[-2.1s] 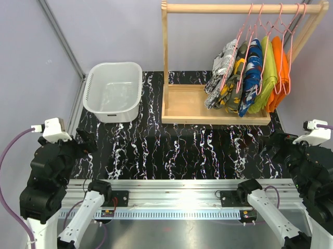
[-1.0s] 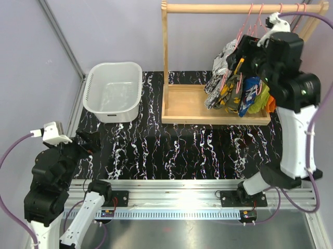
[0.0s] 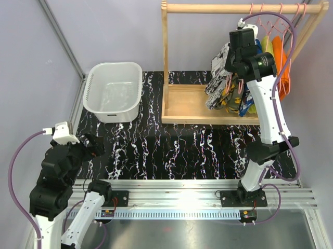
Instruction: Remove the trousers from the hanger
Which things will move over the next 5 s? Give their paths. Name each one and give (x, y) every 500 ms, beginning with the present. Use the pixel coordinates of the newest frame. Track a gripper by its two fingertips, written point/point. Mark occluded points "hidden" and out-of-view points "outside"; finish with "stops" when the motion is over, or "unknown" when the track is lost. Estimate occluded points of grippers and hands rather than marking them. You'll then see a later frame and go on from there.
newspaper-print trousers: (220, 76) (219, 77) (218, 63) (214, 77) (210, 103) (203, 116) (207, 113) (205, 114) (204, 113) (192, 117) (175, 108)
pink wire hanger: (237, 51) (235, 52) (236, 49) (233, 62) (228, 82) (221, 96) (227, 96) (227, 99) (229, 104) (218, 112) (217, 120)
robot's left gripper: (81, 142)/(102, 137) (82, 143)/(103, 138) (84, 143)/(104, 138) (101, 130)/(120, 131) (129, 112)/(144, 115) (177, 124)/(195, 141) (199, 118)/(217, 135) (202, 111)/(220, 126) (210, 116)/(211, 116) (193, 107)/(194, 107) (166, 90)/(166, 90)
robot's right gripper: (232, 66)/(234, 66) (233, 67)/(233, 67) (234, 58)/(234, 58) (229, 66)/(229, 66) (224, 101)/(224, 101) (216, 111)/(216, 111) (219, 113)/(219, 113) (218, 116)/(218, 116) (221, 122)/(221, 122) (216, 127)/(216, 127) (214, 136)/(214, 136)

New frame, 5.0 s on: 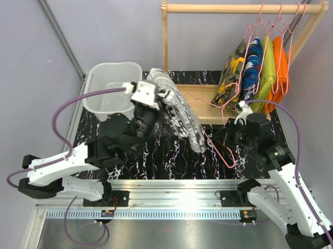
newspaper-print trousers: (175, 108) (127, 90) (86, 87) (88, 85) (87, 85) (85, 86) (114, 85) (109, 83) (87, 80) (81, 83) (118, 91)
pink wire hanger: (217, 120) (215, 119) (216, 123) (220, 126) (222, 126) (222, 128) (221, 132) (220, 131) (221, 131) (225, 132) (229, 132)
robot's left gripper: (166, 90)/(166, 90) (114, 69)/(114, 69) (80, 66)/(81, 66) (93, 66)/(93, 66) (82, 65)/(83, 65) (81, 66)/(81, 66) (108, 72)/(109, 72) (109, 76)/(110, 76) (68, 52)/(69, 52) (85, 59)/(85, 59) (116, 83)/(118, 84)
robot's right gripper: (214, 136)/(214, 136) (215, 136)/(215, 136) (220, 139)/(220, 139) (226, 144)/(226, 144) (226, 145)/(226, 145) (226, 147)/(226, 147) (227, 150)/(227, 150) (225, 150)/(225, 150) (227, 150)/(227, 150) (229, 151)/(229, 151) (233, 152)/(233, 152)

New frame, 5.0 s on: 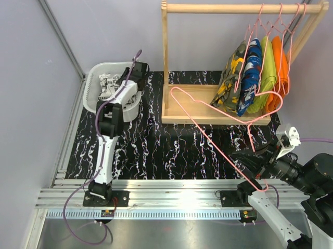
pink wire hanger: (229, 133) (230, 128) (231, 96) (231, 63) (215, 53) (197, 48) (206, 49) (198, 49) (200, 49) (198, 49) (197, 48)
yellow camouflage trousers: (231, 79) (231, 79) (231, 79) (231, 79) (231, 79) (231, 79) (231, 79) (231, 79) (230, 79) (230, 84) (230, 88)
robot's left gripper: (116, 83)/(118, 84) (112, 72)/(127, 76) (85, 56)/(108, 52) (92, 109)/(112, 105) (98, 130)/(117, 127) (103, 132)/(121, 130) (103, 131)/(122, 129) stops
robot's right gripper: (233, 152)/(233, 152) (233, 145)/(233, 145) (230, 112)/(230, 112) (230, 80)/(230, 80) (212, 59)/(212, 59) (199, 64)/(199, 64) (202, 60)/(223, 58) (237, 61)/(259, 64) (238, 69)/(244, 70) (243, 68)/(243, 68) (243, 63)/(243, 63)

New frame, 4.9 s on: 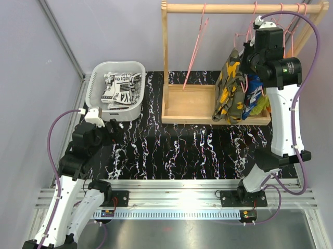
yellow camouflage trousers: (229, 89) (232, 83) (226, 91) (213, 116) (212, 122) (217, 123) (212, 118) (208, 121) (198, 136) (194, 142) (185, 125)
pink wire hanger: (245, 51) (246, 47) (243, 57) (233, 89) (235, 104) (239, 109) (241, 111) (237, 115) (226, 125) (221, 128) (226, 130)
robot's left gripper: (105, 131)/(124, 130) (105, 131)/(124, 130) (107, 127)/(125, 127) (150, 118)/(168, 131) (202, 135)/(218, 155) (212, 131)/(230, 149) (217, 130)/(222, 134) (216, 133)/(217, 134) (206, 132)/(207, 133) (183, 121)/(185, 122) (163, 108)/(164, 109)
robot's right gripper: (243, 65)/(243, 65) (246, 57)/(246, 57) (242, 72)/(242, 72) (234, 104)/(234, 104) (235, 119)/(235, 119) (238, 124)/(238, 124) (240, 127)/(240, 127) (239, 128)/(239, 128) (232, 138)/(232, 138) (227, 140)/(227, 140) (227, 142)/(227, 142)

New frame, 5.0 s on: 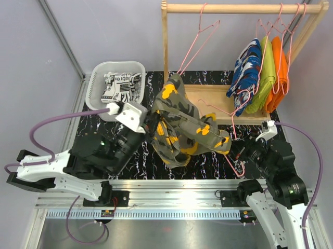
pink wire hanger: (196, 46) (199, 48) (198, 49) (200, 49) (199, 50) (199, 50) (203, 50) stops
yellow camouflage trousers: (185, 123) (155, 137) (124, 117) (94, 102) (100, 96) (110, 100) (116, 103) (118, 108) stops
pink wire hanger: (226, 130) (228, 125) (231, 123) (231, 120) (232, 118) (229, 122) (227, 126) (226, 129) (223, 131) (223, 130) (230, 123)
robot's left gripper: (161, 106)/(162, 107) (144, 98)/(146, 99) (91, 70)/(93, 71) (39, 32)/(41, 32) (77, 14)/(79, 14) (91, 37)/(93, 37) (95, 56)/(96, 56) (106, 68)/(107, 68) (115, 67)/(119, 69) (95, 40)/(116, 42) (100, 97)/(121, 89)
robot's right gripper: (227, 142)/(227, 142) (228, 138)/(228, 138) (231, 135)/(231, 135) (232, 132)/(232, 132) (233, 130)/(233, 130) (232, 135)/(232, 135) (229, 138)/(229, 138) (228, 141)/(228, 141) (226, 143)/(226, 143) (223, 141)/(223, 141) (229, 137)/(229, 137)

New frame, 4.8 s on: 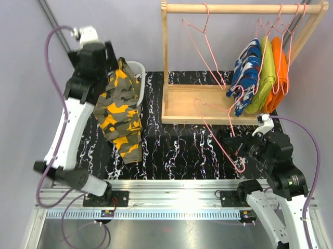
yellow camouflage trousers: (119, 110) (119, 110) (119, 110) (119, 110) (119, 110) (119, 111) (113, 108) (102, 90) (96, 74) (96, 67) (103, 65)
pink wire hanger: (224, 128) (240, 113) (245, 107) (245, 107) (243, 108) (242, 109) (242, 109) (242, 109) (242, 109) (240, 110) (236, 110)
robot's left gripper: (86, 65)/(109, 59) (111, 132)/(128, 123) (119, 141)/(134, 131) (138, 123)/(154, 117) (127, 126)/(135, 124) (125, 120)/(125, 120) (101, 100)/(101, 100) (79, 65)/(79, 65) (74, 28)/(74, 28) (68, 19)/(68, 19) (85, 17)/(85, 17)
robot's right gripper: (226, 139)/(226, 139) (240, 127)/(240, 127) (244, 121)/(244, 121) (244, 122)/(244, 122) (244, 123)/(244, 123) (243, 123)/(243, 123) (243, 123)/(243, 123) (242, 123)/(242, 123) (241, 123)/(241, 123) (240, 124)/(240, 124) (238, 123)/(238, 123)

